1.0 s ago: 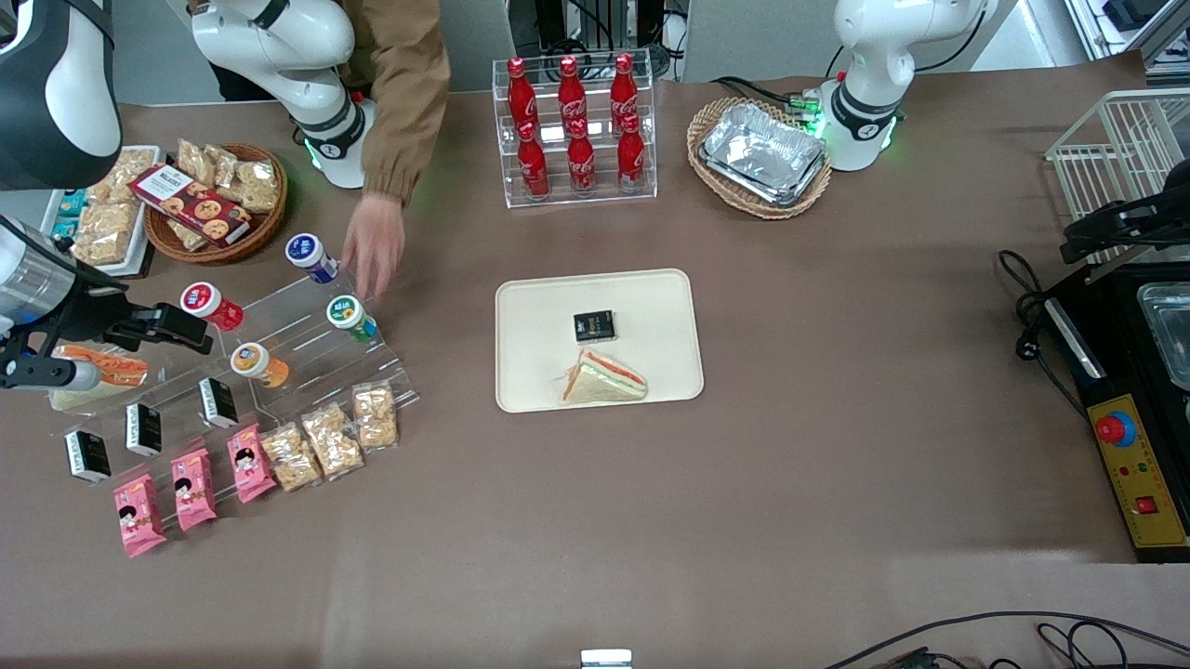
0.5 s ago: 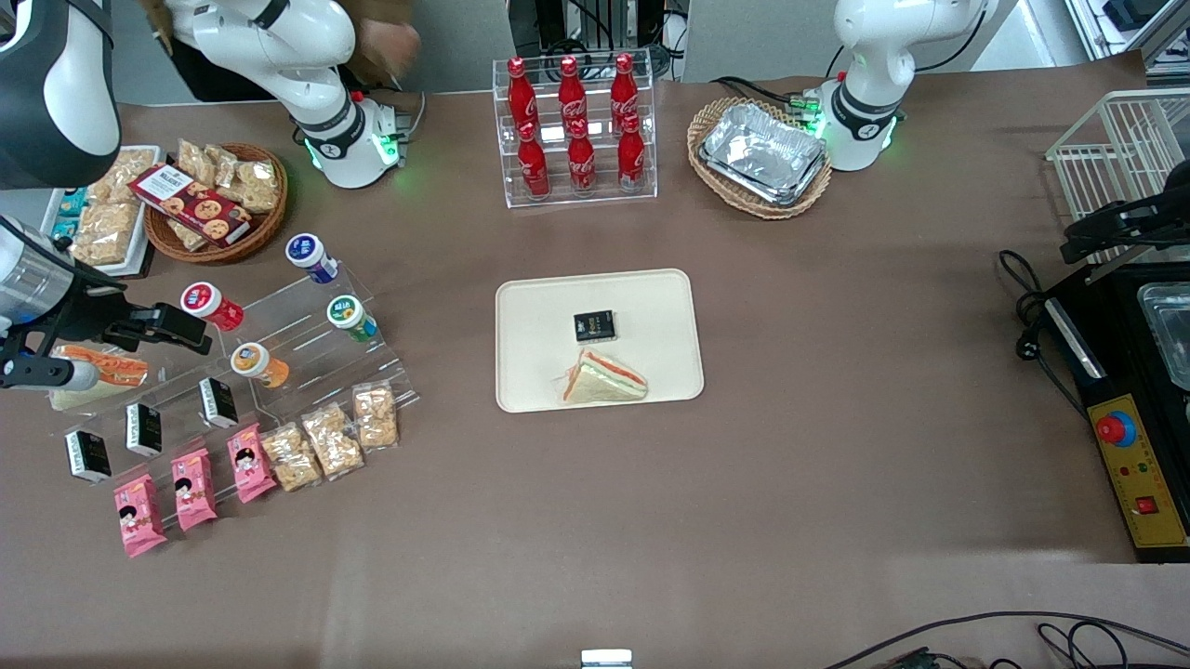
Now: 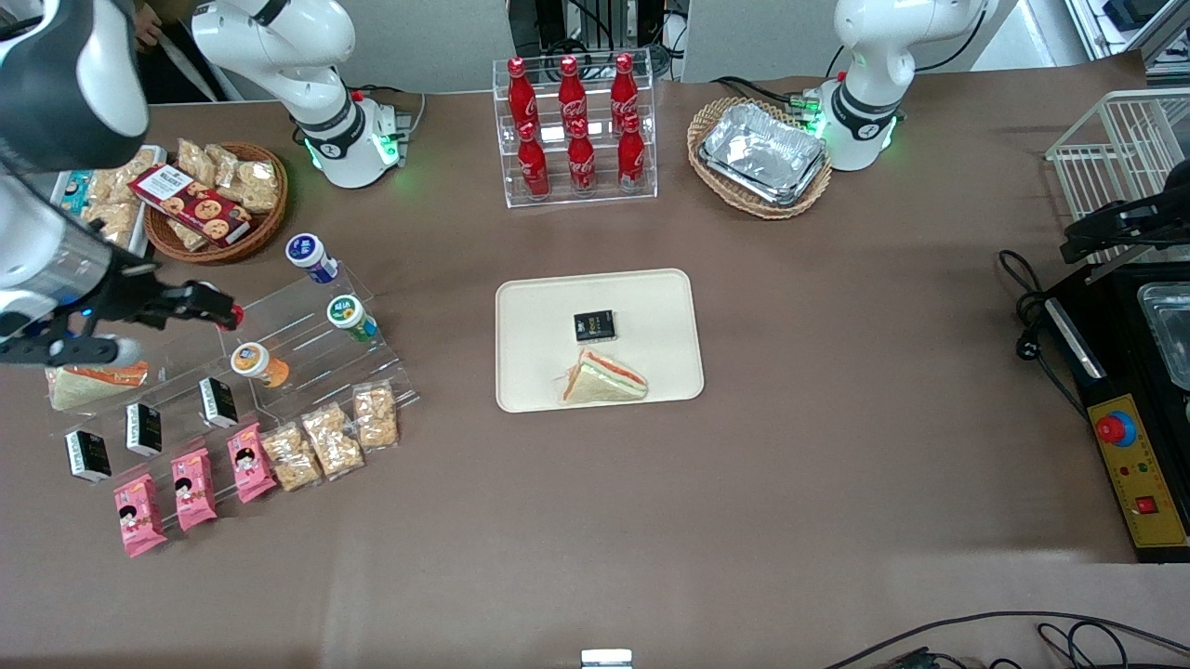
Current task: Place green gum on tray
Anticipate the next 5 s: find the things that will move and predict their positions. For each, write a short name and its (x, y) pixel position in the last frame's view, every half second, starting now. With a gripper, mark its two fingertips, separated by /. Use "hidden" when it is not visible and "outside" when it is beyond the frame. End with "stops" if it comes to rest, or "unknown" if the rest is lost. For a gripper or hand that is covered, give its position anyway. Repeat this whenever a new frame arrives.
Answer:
green gum bottle: (351, 318) (351, 318) (351, 318) (351, 318) (351, 318) (329, 321) (270, 308) (338, 293) (435, 289) (513, 296) (535, 304)
gripper: (169, 324)/(234, 324) (249, 300)/(309, 294) (283, 304)/(338, 299) (314, 322)/(365, 316) (333, 321)/(365, 317) (320, 322)/(352, 317) (231, 308)/(270, 299) (262, 295)/(301, 284) (450, 287)/(485, 279) (509, 289)/(540, 283) (519, 305)/(548, 299)

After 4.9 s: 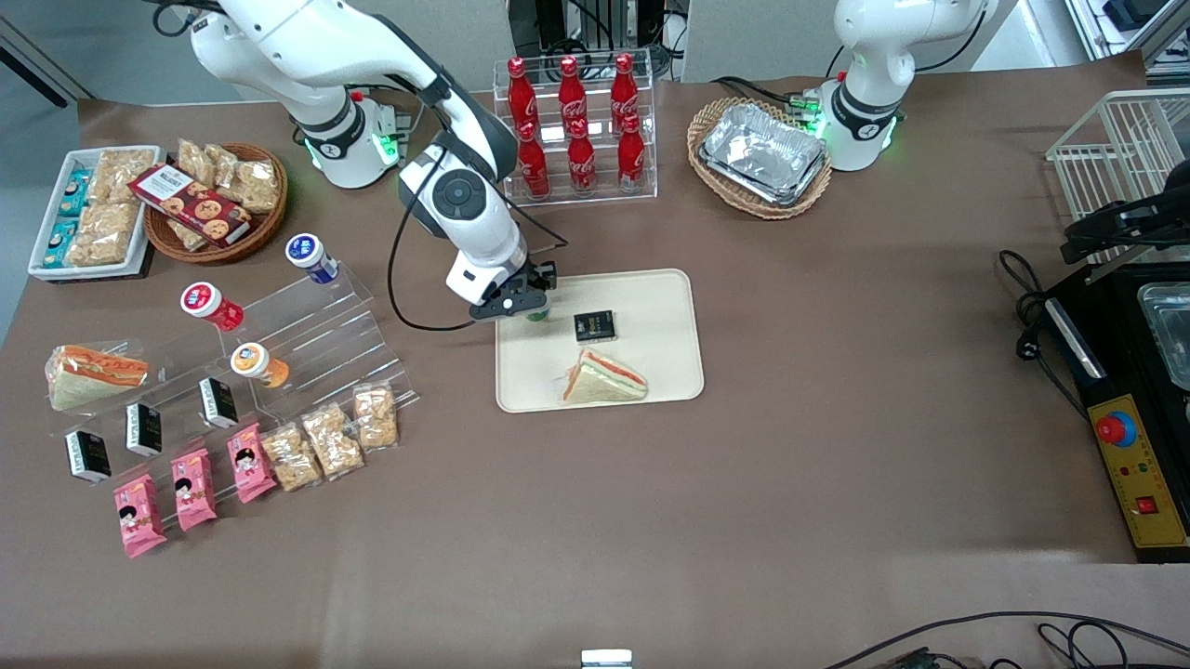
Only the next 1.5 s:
gripper: (518, 302)/(547, 296) (512, 310)/(552, 303) (444, 329)/(497, 324) (289, 339)/(352, 334)

